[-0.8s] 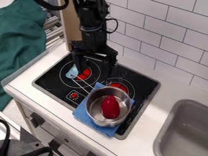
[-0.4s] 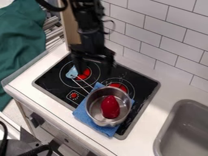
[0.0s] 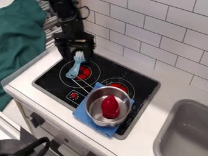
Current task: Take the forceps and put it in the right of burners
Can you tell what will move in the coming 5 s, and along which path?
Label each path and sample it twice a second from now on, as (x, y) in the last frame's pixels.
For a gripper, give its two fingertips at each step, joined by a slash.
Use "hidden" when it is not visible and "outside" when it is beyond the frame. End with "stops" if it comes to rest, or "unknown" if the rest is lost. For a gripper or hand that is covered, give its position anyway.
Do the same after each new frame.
light blue scrub brush: (76, 65) (76, 65) (76, 65) (75, 66) (74, 62) (78, 64) (100, 61) (123, 71) (136, 83) stops
black robot gripper: (67, 60)/(88, 62) (62, 66)/(84, 68) (64, 69)/(83, 69) (68, 67)/(84, 67) (70, 63)/(80, 64) (74, 65)/(84, 66) (96, 61)/(105, 64) (118, 67)/(127, 71) (133, 78)/(139, 80) (128, 72)/(136, 75) (107, 66)/(129, 71)

